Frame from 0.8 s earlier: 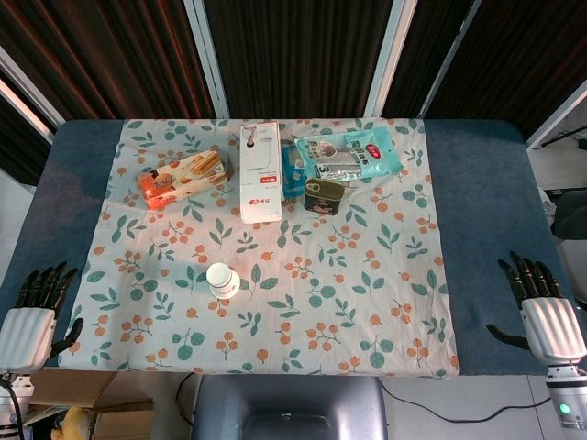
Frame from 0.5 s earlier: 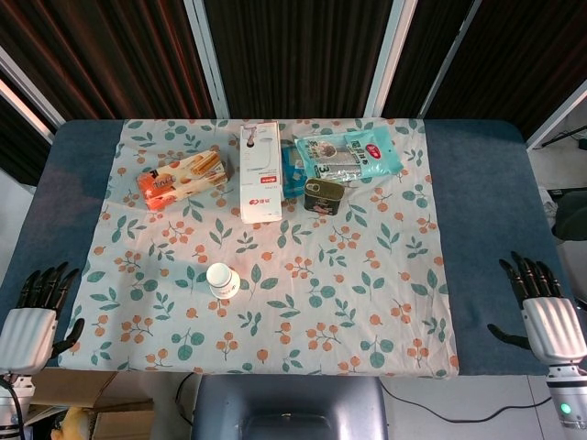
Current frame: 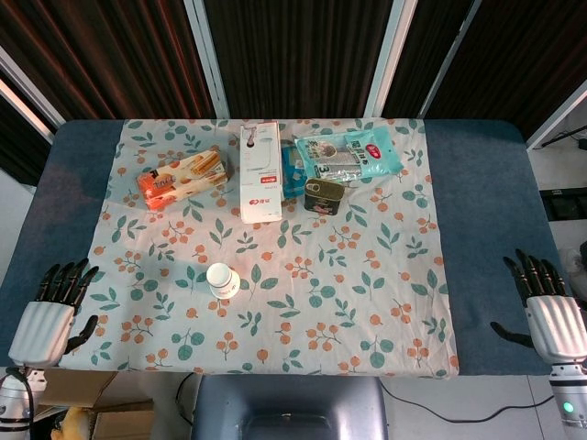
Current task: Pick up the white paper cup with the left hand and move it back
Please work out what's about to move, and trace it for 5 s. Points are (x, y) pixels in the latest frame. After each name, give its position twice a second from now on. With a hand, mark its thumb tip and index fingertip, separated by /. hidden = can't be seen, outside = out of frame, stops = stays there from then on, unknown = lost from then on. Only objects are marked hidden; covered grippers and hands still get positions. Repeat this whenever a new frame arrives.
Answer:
white paper cup: (223, 280) (223, 280) hidden hidden (221, 280) (232, 284) (231, 269) (230, 262) (226, 257) (222, 246) (221, 240)
left hand: (95, 316)/(97, 268) (173, 300)/(195, 258) (226, 295)/(256, 263) (229, 295)/(256, 268) (226, 293)/(245, 263) (229, 292)/(244, 272) (229, 279)/(237, 257) (229, 273)/(233, 245) (224, 276)/(231, 237) (220, 272)/(231, 229) (226, 264)/(234, 220)
right hand: (492, 324)/(504, 258) (497, 323)/(511, 257) (500, 323)/(515, 257) (502, 322)/(518, 257) (503, 323)/(519, 258) (503, 323)/(522, 258) (502, 323)/(521, 258) (503, 323)/(521, 258) (504, 323)/(522, 258) (505, 323)/(525, 258) (507, 322)/(527, 257)

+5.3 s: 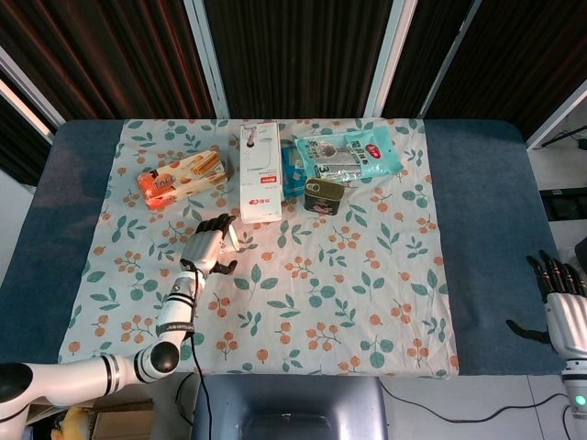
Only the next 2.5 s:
white paper cup: (222, 240) (222, 240) (223, 240) (231, 240) (235, 237) (228, 244)
left hand: (236, 261)/(236, 216) (239, 259)/(237, 215) (236, 255)/(232, 214) (243, 251)/(240, 217) (245, 246)/(239, 213) (236, 253)/(227, 215)

